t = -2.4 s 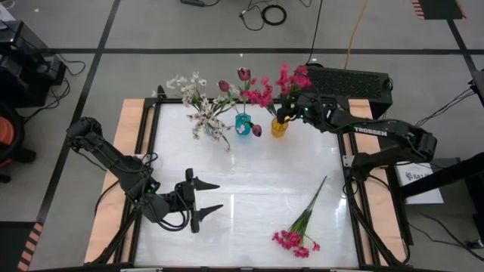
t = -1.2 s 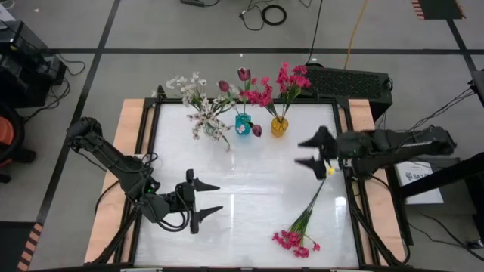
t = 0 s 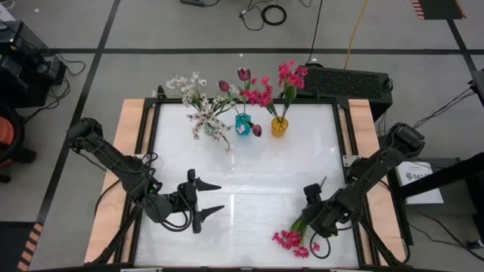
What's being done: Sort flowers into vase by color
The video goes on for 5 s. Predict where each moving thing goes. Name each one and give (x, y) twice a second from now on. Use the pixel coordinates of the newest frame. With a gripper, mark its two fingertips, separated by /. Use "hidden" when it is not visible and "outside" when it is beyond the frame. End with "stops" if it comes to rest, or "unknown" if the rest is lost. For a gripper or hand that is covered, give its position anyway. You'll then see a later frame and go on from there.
pink flower bunch: (298, 229) (293, 228) (281, 228) (284, 204) (292, 181) (284, 185) (278, 185) (279, 183) (284, 182) (287, 184) (286, 188)
robot's left gripper: (222, 187)/(225, 206) (222, 187)/(225, 206) (222, 187)/(225, 206) (222, 189)/(224, 208) (241, 185)/(245, 205) (251, 186)/(254, 205) (255, 190)/(257, 203) (255, 195)/(255, 195) (254, 193)/(254, 194) (249, 190)/(250, 192) (252, 195)/(252, 196)
robot's right gripper: (311, 219)/(307, 208) (311, 219)/(307, 211) (306, 219)/(306, 219) (292, 214)/(292, 214) (285, 181)/(285, 181) (264, 191)/(264, 191) (259, 189)/(259, 189) (257, 192)/(257, 190) (259, 198)/(259, 185) (263, 195)/(264, 181) (261, 206)/(259, 191)

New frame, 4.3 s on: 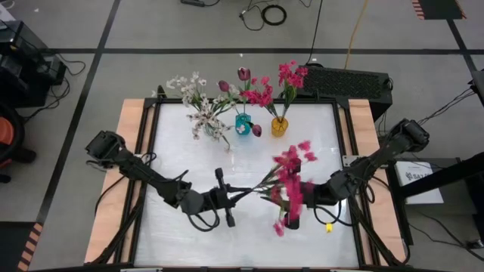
pink flower bunch: (287, 182) (287, 187) (286, 191) (285, 196) (295, 176) (302, 130) (297, 119) (293, 113) stops
robot's left gripper: (251, 189)/(251, 191) (252, 194)/(252, 195) (252, 194)/(252, 195) (251, 190)/(252, 197) (228, 176)/(235, 196) (232, 191)/(233, 208) (234, 193)/(234, 205) stops
robot's right gripper: (260, 195)/(261, 183) (261, 206)/(260, 191) (260, 203)/(259, 193) (259, 195)/(258, 194) (275, 170)/(275, 169) (287, 128)/(287, 127) (284, 116)/(285, 116) (281, 114)/(282, 113) (279, 114)/(279, 114) stops

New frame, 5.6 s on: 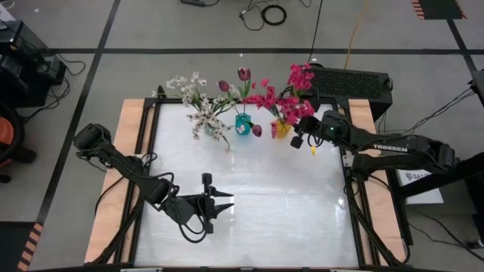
pink flower bunch: (292, 113) (297, 118) (300, 122) (299, 122) (297, 121) (294, 119) (290, 117) stops
robot's left gripper: (233, 195)/(234, 203) (233, 195)/(234, 203) (234, 195)/(234, 204) (234, 196)/(234, 204) (234, 196)/(234, 204) (234, 196)/(234, 204) (234, 195)/(234, 204) (232, 194)/(232, 202) (229, 195)/(229, 203) (216, 184)/(216, 184) (216, 182)/(216, 182)
robot's right gripper: (282, 117)/(284, 113) (284, 124)/(289, 115) (291, 130)/(298, 115) (291, 126)/(295, 119) (292, 121)/(292, 121) (290, 123)/(291, 122) (294, 131)/(299, 121) (302, 148)/(303, 138) (306, 148)/(306, 147) (302, 161)/(302, 161) (298, 168)/(298, 168)

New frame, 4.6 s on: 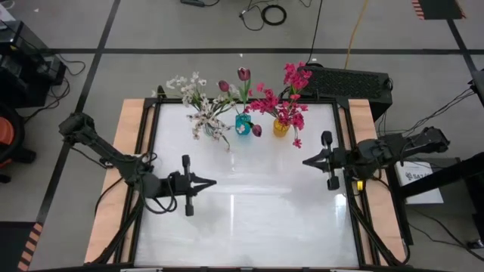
robot's left gripper: (217, 183)/(217, 183) (215, 180)/(215, 180) (205, 175)/(205, 175) (201, 171)/(201, 171) (200, 170)/(200, 170) (197, 166)/(197, 166) (192, 165)/(192, 165) (188, 164)/(188, 164) (188, 163)/(188, 163) (188, 157)/(188, 157) (188, 157)/(188, 157)
robot's right gripper: (302, 162)/(302, 162) (298, 170)/(298, 170) (296, 172)/(296, 172) (296, 174)/(296, 174) (295, 173)/(295, 173) (297, 167)/(297, 167) (302, 164)/(302, 163) stops

